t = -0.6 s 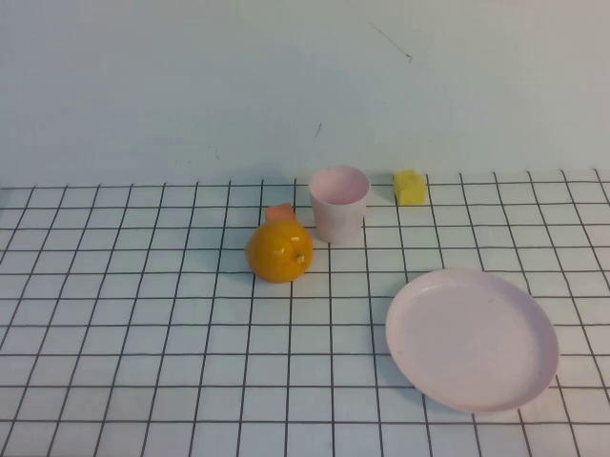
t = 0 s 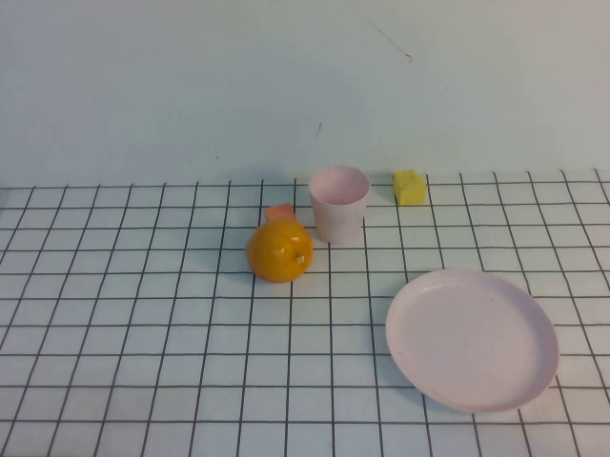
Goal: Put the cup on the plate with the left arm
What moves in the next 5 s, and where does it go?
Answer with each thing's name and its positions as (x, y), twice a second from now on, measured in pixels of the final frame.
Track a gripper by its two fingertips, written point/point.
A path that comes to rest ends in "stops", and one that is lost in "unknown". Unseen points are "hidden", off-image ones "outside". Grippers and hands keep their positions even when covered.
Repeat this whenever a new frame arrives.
robot's left gripper: outside outside outside outside outside outside outside (179, 182)/(179, 182) (285, 162)/(321, 167) (300, 173)/(335, 179) (314, 201)/(316, 201)

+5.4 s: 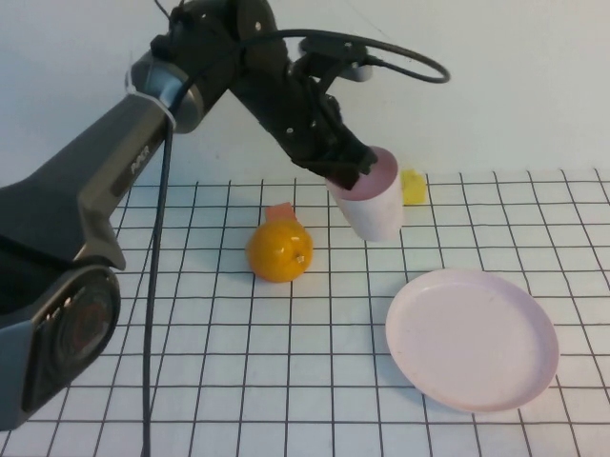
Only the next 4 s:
pink cup: (367, 194) (475, 313) stops
robot's left gripper: (347, 180)/(349, 181) (452, 281)/(453, 282) (447, 283)/(464, 299) (395, 143)/(404, 153) outside outside (217, 244)/(217, 244) (211, 275)/(211, 275) outside

